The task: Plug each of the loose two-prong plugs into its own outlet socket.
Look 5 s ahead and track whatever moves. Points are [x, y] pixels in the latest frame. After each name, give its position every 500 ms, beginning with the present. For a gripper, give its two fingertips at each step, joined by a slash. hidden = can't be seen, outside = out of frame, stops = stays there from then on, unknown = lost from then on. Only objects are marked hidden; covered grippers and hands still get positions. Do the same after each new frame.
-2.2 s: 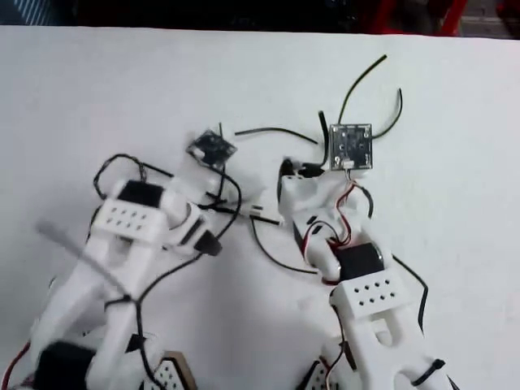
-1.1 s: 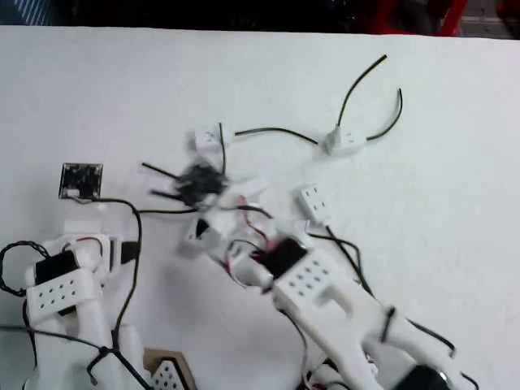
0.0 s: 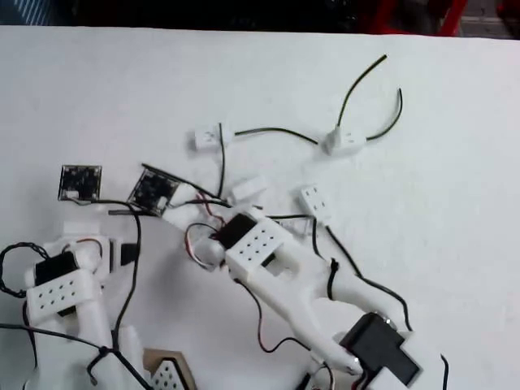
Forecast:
white two-prong plug with thick black cord: [164, 217] [162, 224] [175, 230] [184, 226] [191, 218] [276, 154] [360, 121] [373, 122] [387, 124] [395, 124] [394, 122]
white outlet socket with dark cord: [207, 208] [205, 210] [209, 210] [217, 207] [223, 201] [315, 137] [402, 134] [409, 140] [416, 146] [420, 149] [420, 149]
white outlet socket with black cord: [230, 196] [230, 196] [230, 196] [237, 190] [245, 173] hidden [323, 160] [323, 160] [323, 160] [322, 160] [318, 161]
joined white socket and plug with two cords: [353, 130] [353, 130] [353, 130] [353, 130] [353, 130] [353, 130] [375, 149] [376, 154] [377, 158] stops
right gripper: [197, 230]/[206, 219] [195, 232]/[204, 222] [200, 234]/[208, 223] [206, 233]/[214, 223] [201, 230]/[210, 219] [274, 165]/[284, 157] [355, 138]/[368, 133] [351, 144]/[373, 138] [348, 149]/[379, 142] [337, 154]/[371, 145] [317, 158]/[345, 146]

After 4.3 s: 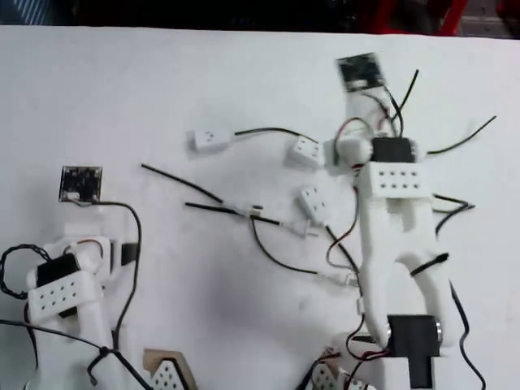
white outlet socket with black cord: [323, 160] [319, 161] [315, 162] [311, 163] [292, 165] [265, 214] [253, 244] stops
right gripper: [345, 153]/[382, 145] [325, 156]/[356, 145] [305, 160]/[329, 146] [284, 163]/[303, 147] [265, 164]/[283, 148] [238, 217]/[253, 198] [227, 248]/[240, 227] [225, 249]/[239, 227] [225, 212]/[245, 194] [230, 213]/[248, 195] [228, 207]/[246, 190]

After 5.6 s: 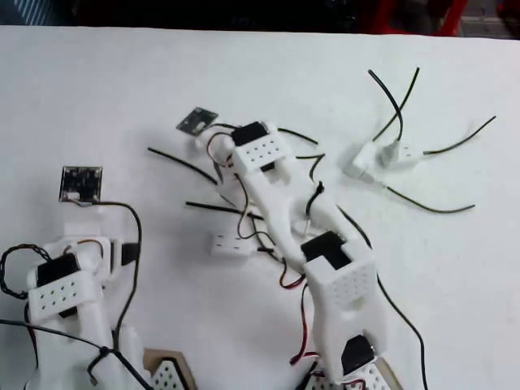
white two-prong plug with black cord: [213, 181] [213, 180] [213, 180] [212, 182] [211, 183] [210, 181] [210, 181] [210, 170] [208, 134] [212, 140] [208, 160]
left gripper: [93, 249]/[136, 252] [93, 249]/[136, 252] [93, 249]/[136, 252] [93, 249]/[136, 252] [93, 249]/[136, 252] [93, 249]/[136, 252] [93, 249]/[136, 252] [93, 249]/[136, 252] [93, 249]/[137, 251] [96, 239]/[142, 239] [112, 201]/[169, 196]
right gripper: [225, 199]/[245, 184] [225, 194]/[245, 181] [227, 195]/[245, 182] [227, 206]/[241, 191] [226, 205]/[238, 192] [224, 203]/[236, 191] [224, 202]/[236, 190] [225, 193]/[237, 182] [227, 171]/[239, 162] [227, 190]/[242, 182] [221, 208]/[238, 201]

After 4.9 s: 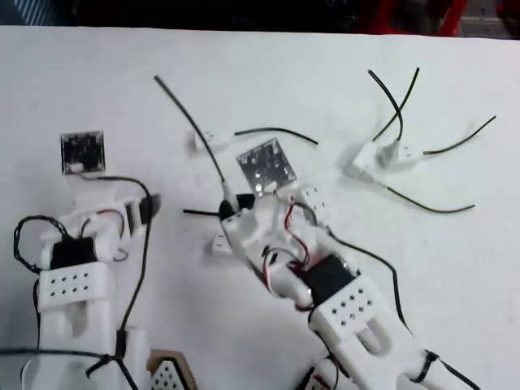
white outlet socket with black cord: [252, 248] hidden hidden hidden [252, 248] [252, 248] [258, 240] [241, 232] [224, 223] [216, 224] [211, 227]
white two-prong plug with black cord: [210, 155] [197, 180] [202, 207] [258, 199] [349, 168] [350, 168] [350, 168] [349, 169] [349, 170] [311, 184] [263, 200]
left gripper: [104, 206]/[159, 201] [146, 177]/[208, 179] [162, 184]/[221, 196] [176, 198]/[217, 223] [187, 218]/[203, 258] [237, 229]/[234, 267] [240, 230]/[230, 262] [218, 231]/[215, 263] [195, 231]/[200, 265] [165, 230]/[183, 257] [132, 228]/[167, 248]
right gripper: [223, 205]/[240, 197] [213, 223]/[230, 214] [215, 222]/[232, 213] [253, 191]/[268, 186] [314, 140]/[327, 144] [314, 139]/[327, 144] [314, 139]/[327, 144] [314, 140]/[327, 145] [313, 142]/[326, 146] [280, 169]/[293, 169] [238, 201]/[251, 198]

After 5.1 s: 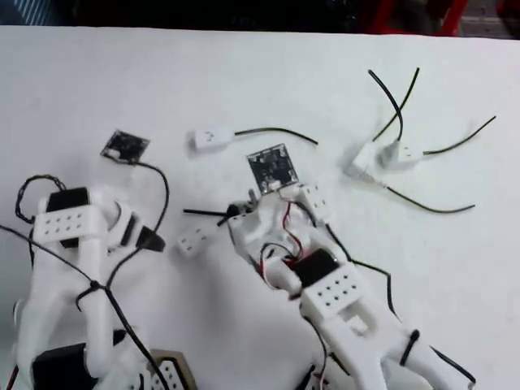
white outlet socket with black cord: [210, 227] [214, 227] [214, 227] [221, 224] [222, 224] [222, 224] [218, 219] [221, 219] [223, 221] [226, 222] [229, 223]
white two-prong plug with black cord: [253, 203] [250, 200] [250, 200] [201, 235] [195, 236] [193, 237] [189, 236] [188, 231] [188, 226] [185, 222] [183, 219]
left gripper: [126, 227]/[163, 246] [159, 231]/[193, 251] [148, 213]/[187, 230] [107, 226]/[149, 235] [111, 237]/[154, 243] stops
right gripper: [230, 208]/[243, 204] [229, 209]/[242, 204] [229, 210]/[242, 205] [192, 245]/[201, 236] [188, 247]/[197, 237] [187, 247]/[196, 237] [186, 247]/[196, 237] [194, 246]/[203, 235] [200, 245]/[210, 234] stops

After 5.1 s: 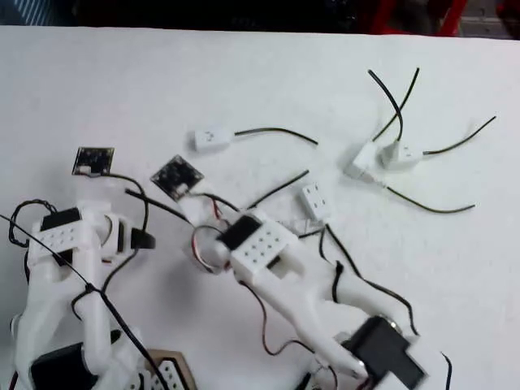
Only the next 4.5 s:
white outlet socket with black cord: [230, 223] [232, 227] [232, 227] [238, 230] [238, 230] [238, 230] [238, 230] [240, 231] [245, 233] [249, 233]
white two-prong plug with black cord: [182, 219] [195, 232] [184, 221] [190, 222] [193, 223] [195, 226] [186, 228] [188, 235] [197, 241] [201, 238]
right gripper: [204, 245]/[214, 233] [197, 253]/[207, 242] [195, 249]/[206, 240] [201, 247]/[214, 240] [202, 249]/[215, 241] [203, 249]/[216, 241] [200, 251]/[213, 244] [203, 257]/[215, 248] [210, 262]/[220, 253] [214, 262]/[224, 253]

